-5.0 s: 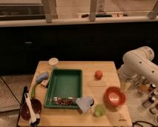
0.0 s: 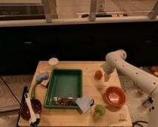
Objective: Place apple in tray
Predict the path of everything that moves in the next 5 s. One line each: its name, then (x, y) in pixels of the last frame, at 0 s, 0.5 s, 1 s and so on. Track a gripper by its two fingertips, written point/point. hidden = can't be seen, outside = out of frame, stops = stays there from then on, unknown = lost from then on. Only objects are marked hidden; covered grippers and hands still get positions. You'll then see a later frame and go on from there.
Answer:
robot's right gripper: (106, 82)/(101, 68) (105, 81)/(100, 68) (104, 81)/(99, 68) (105, 81)/(100, 68) (106, 81)/(100, 68) (107, 81)/(101, 68) (108, 80)/(101, 68) (108, 80)/(101, 68) (109, 80)/(102, 68) (110, 80)/(102, 68) (111, 79)/(102, 68)

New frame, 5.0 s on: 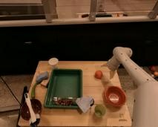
robot's right gripper: (111, 79)/(102, 68) (112, 79)/(102, 68) (113, 78)/(102, 68) (113, 78)/(103, 68) (114, 78)/(102, 68) (114, 77)/(102, 68) (114, 77)/(102, 69) (115, 78)/(102, 70) (115, 77)/(102, 70) stops

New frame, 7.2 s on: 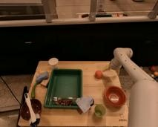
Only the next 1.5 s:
robot's right gripper: (117, 76)/(104, 73) (116, 74)/(102, 71) (112, 72)/(98, 71) (109, 73)/(95, 73)

